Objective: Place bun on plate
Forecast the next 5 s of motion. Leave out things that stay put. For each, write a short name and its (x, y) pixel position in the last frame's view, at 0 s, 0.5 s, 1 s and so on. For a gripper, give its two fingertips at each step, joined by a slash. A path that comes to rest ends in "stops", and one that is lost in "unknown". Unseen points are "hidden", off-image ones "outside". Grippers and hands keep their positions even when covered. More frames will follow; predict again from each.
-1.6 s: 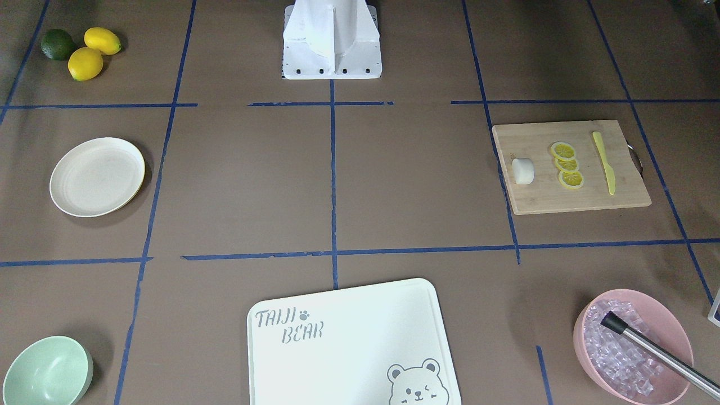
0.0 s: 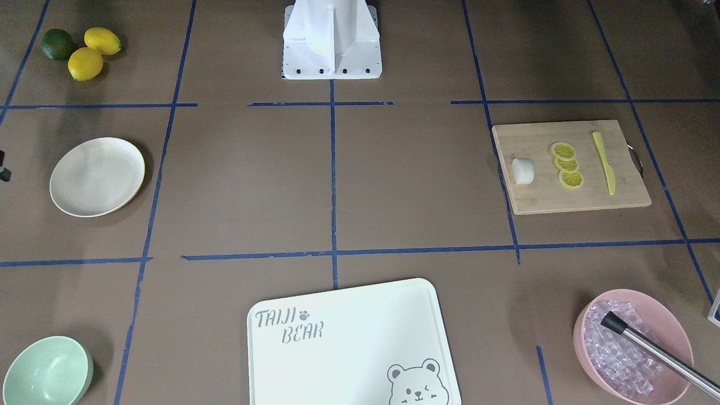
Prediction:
round white plate: (97, 177) (97, 177) (97, 177) (100, 177) (117, 177) (160, 179) (233, 183) (306, 187) (334, 188) stops
robot's right gripper: (11, 178)/outside (67, 175)/(25, 181) (69, 181)/(31, 186) (70, 183)/(42, 188) (65, 184)/(62, 185) (115, 192)/(114, 192) (229, 200)/(227, 200) (290, 192)/(288, 193) (302, 187)/(292, 189) (293, 189)/(256, 194) (182, 207)/(131, 216)

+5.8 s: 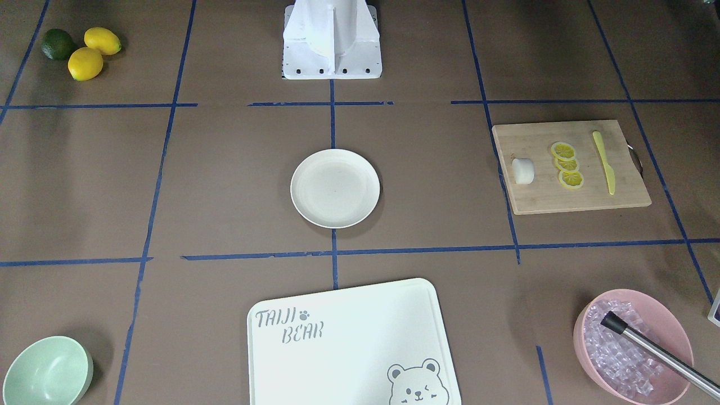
small white bun: (523, 171) (523, 171) (523, 171) (523, 171) (523, 171) (523, 171) (523, 171) (491, 171) (442, 171) (377, 170) (347, 175)
robot's left gripper: outside outside (637, 179)/(597, 170) (543, 173)/(507, 174) (539, 170)/(503, 172) (543, 169)/(508, 172) (531, 174)/(517, 175) (503, 174)/(497, 175) (447, 168)/(440, 168) (374, 170)/(366, 170) (337, 178)/(330, 179)

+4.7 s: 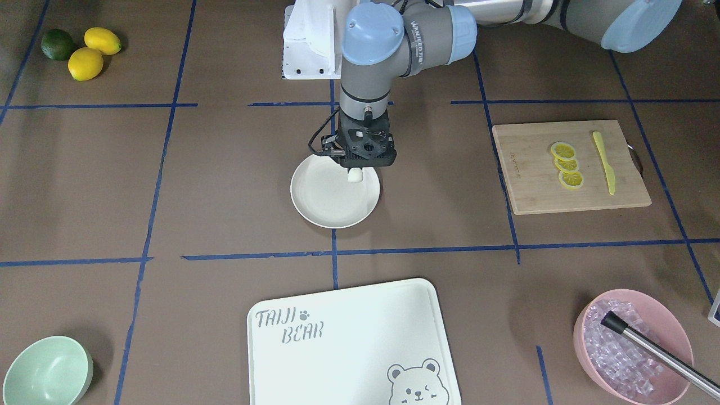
small white bun: (354, 170) (343, 178) (332, 186) stops
robot's left gripper: (359, 171)/(351, 172) (332, 184)/(324, 185) (337, 187)/(321, 187) (372, 167)/(329, 167) (501, 167)/(449, 161) (647, 177)/(588, 172) outside/(712, 155) outside outside outside outside

